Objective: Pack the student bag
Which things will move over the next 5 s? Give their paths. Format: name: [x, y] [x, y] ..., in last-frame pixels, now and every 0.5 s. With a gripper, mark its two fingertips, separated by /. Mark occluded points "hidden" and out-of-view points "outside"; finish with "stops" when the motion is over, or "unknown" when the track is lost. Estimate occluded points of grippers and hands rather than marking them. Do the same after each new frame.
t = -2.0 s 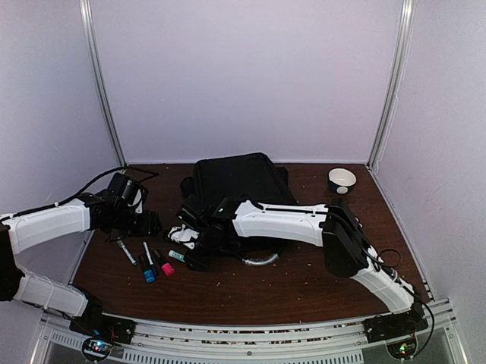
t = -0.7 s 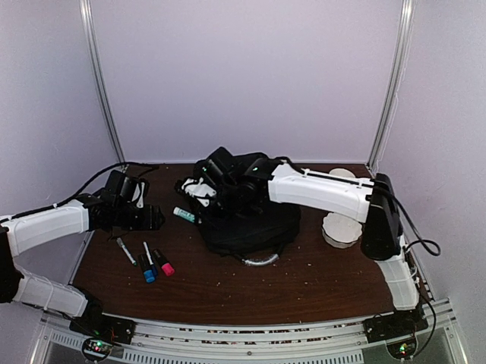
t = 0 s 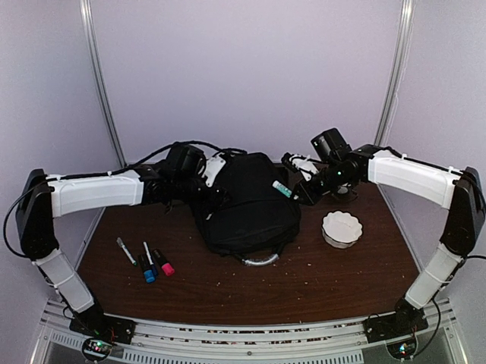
white and green glue stick: [284, 190] [293, 190] [293, 190] [289, 192] [268, 205] [254, 207] hidden hidden [238, 195] stops
robot's left gripper: [218, 189]/[231, 199] [238, 196]/[246, 207] [237, 200]/[240, 206] [238, 195]/[238, 195] [239, 188]/[239, 188] [240, 188]/[240, 188] [242, 189]/[242, 189] [242, 188]/[242, 188] [244, 196]/[244, 196] [236, 200]/[243, 206] [187, 210]/[199, 213]
robot's right gripper: [291, 199]/[294, 196] [301, 200]/[305, 197] [301, 199]/[305, 196] [299, 201]/[303, 198] [274, 213]/[278, 212] [258, 213]/[262, 213] [244, 198]/[249, 201] [243, 193]/[248, 200] [260, 188]/[266, 190] [266, 190]/[272, 191] [277, 183]/[283, 183]

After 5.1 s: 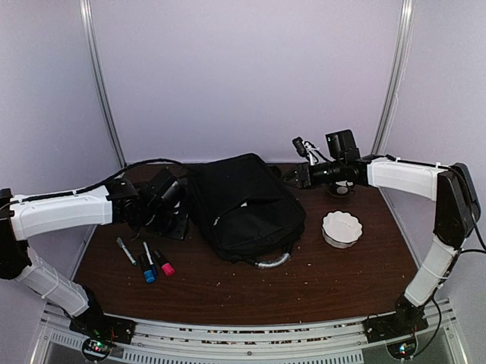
black highlighter with pink cap: [163, 262] [163, 262] [163, 262] [163, 262] [165, 257] [172, 228] [190, 196] [219, 173] [223, 169] [222, 170] [236, 168]
robot's left gripper: [176, 227]/[188, 230] [158, 261]/[170, 259] [154, 260]/[167, 256] [157, 260]/[169, 255] [159, 261]/[169, 257] [164, 249]/[170, 246] [184, 187]/[190, 183] [216, 169]/[222, 164] [221, 165]/[226, 161] [219, 166]/[225, 162] [213, 168]/[231, 161]
robot's right gripper: [280, 181]/[285, 181] [281, 180]/[286, 181] [281, 179]/[286, 180] [283, 178]/[288, 179] [283, 178]/[288, 179] [283, 177]/[288, 179] [279, 169]/[285, 171] [245, 177]/[253, 176] [229, 181]/[236, 180] [225, 180]/[228, 180] [232, 179]/[234, 180]

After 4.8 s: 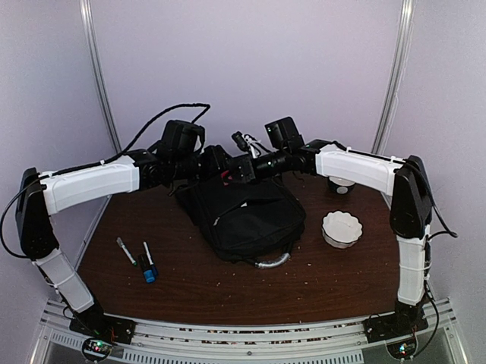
black highlighter with pink cap: [222, 169] [265, 166] [287, 221] [272, 227] [259, 216] [249, 198] [248, 197] [248, 197] [247, 195] hidden hidden
robot's left gripper: [217, 169]/[232, 160] [198, 151]/[215, 153] [214, 173]/[225, 183] [217, 186]/[227, 195] [215, 184]/[226, 192] [213, 182]/[225, 190] [211, 181]/[223, 189] [205, 181]/[218, 189] [203, 182]/[217, 189] [201, 185]/[215, 192] [166, 185]/[191, 191]
robot's right gripper: [226, 179]/[228, 179] [269, 180]/[271, 180] [297, 234]/[298, 233] [281, 237]/[283, 237] [264, 220]/[266, 221] [250, 202]/[256, 205] [260, 202]/[268, 204] [263, 211]/[263, 211] [259, 198]/[260, 198] [256, 201]/[256, 200] [244, 203]/[244, 203]

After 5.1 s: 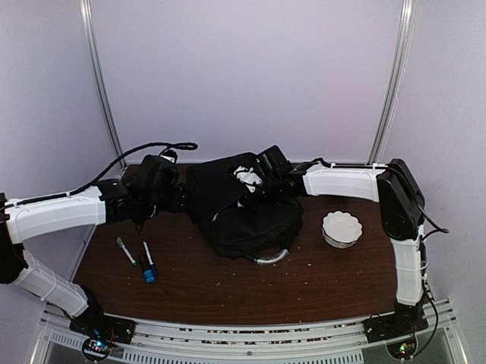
black highlighter with blue cap: [146, 268] [146, 268] [146, 268] [146, 268] [146, 268] [145, 268] [144, 266] [144, 263] [145, 260] [154, 238] [182, 192]
robot's left gripper: [158, 187]/[183, 192] [149, 191]/[173, 195] [141, 195]/[169, 198] [137, 210]/[162, 208] [125, 244]/[147, 239] [130, 272]/[148, 267] [133, 269]/[148, 263] [138, 263]/[150, 258] [145, 260]/[152, 257] [145, 230]/[151, 227] [180, 180]/[187, 177]
robot's right gripper: [243, 202]/[243, 201] [245, 202]/[245, 202] [245, 204]/[245, 204] [243, 204]/[244, 204] [267, 213]/[269, 211] [271, 213]/[273, 211] [277, 208]/[278, 206] [277, 209]/[279, 207] [277, 211]/[279, 210] [274, 208]/[278, 206] [252, 183]/[259, 181]

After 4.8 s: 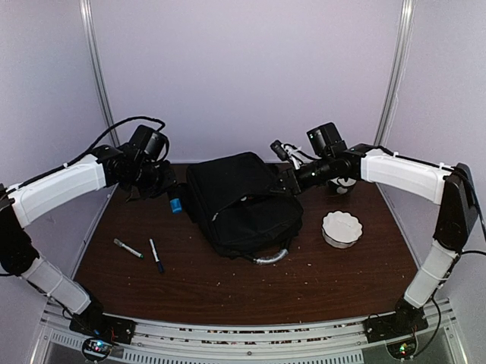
black highlighter with blue cap: [173, 197] [201, 180] [210, 176] [222, 177] [235, 183] [246, 191] [256, 199] [260, 199] [260, 196] stops
robot's left gripper: [167, 188]/[174, 184] [195, 171]/[201, 166] [206, 164]/[212, 160] [205, 169]/[222, 158] [216, 173]/[230, 170] [227, 176]/[241, 179] [226, 179]/[240, 181] [227, 179]/[241, 182] [226, 182]/[240, 184] [223, 183]/[237, 186] [220, 185]/[234, 188]
robot's right gripper: [266, 192]/[272, 190] [230, 186]/[237, 184] [217, 184]/[223, 184] [216, 186]/[219, 186] [268, 193]/[270, 195] [274, 233]/[276, 234] [267, 221]/[269, 223] [261, 200]/[264, 204] [270, 200]/[279, 207] [276, 211]/[277, 211] [270, 207]/[271, 207]

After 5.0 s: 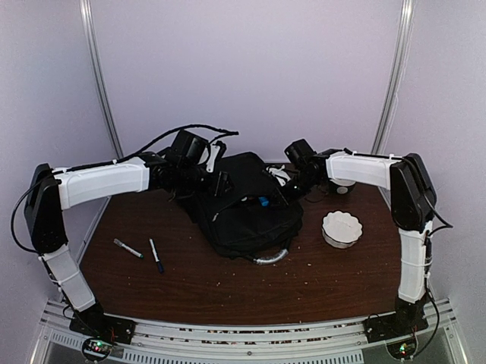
robot's left gripper: [219, 185]/[233, 188] [215, 187]/[229, 191] [209, 185]/[224, 188] [207, 184]/[222, 187] [197, 186]/[214, 189] [158, 222]/[174, 224] [143, 237]/[155, 235] [147, 241]/[156, 239] [151, 246]/[159, 243] [151, 248]/[157, 247] [154, 248]/[156, 247]
robot's right gripper: [269, 207]/[270, 207] [262, 197]/[264, 196] [252, 197]/[255, 193] [252, 191]/[255, 188] [252, 189]/[258, 184] [268, 188]/[274, 183] [273, 193]/[278, 189] [272, 193]/[277, 189] [271, 194]/[276, 190] [270, 197]/[275, 194] [270, 199]/[275, 195]

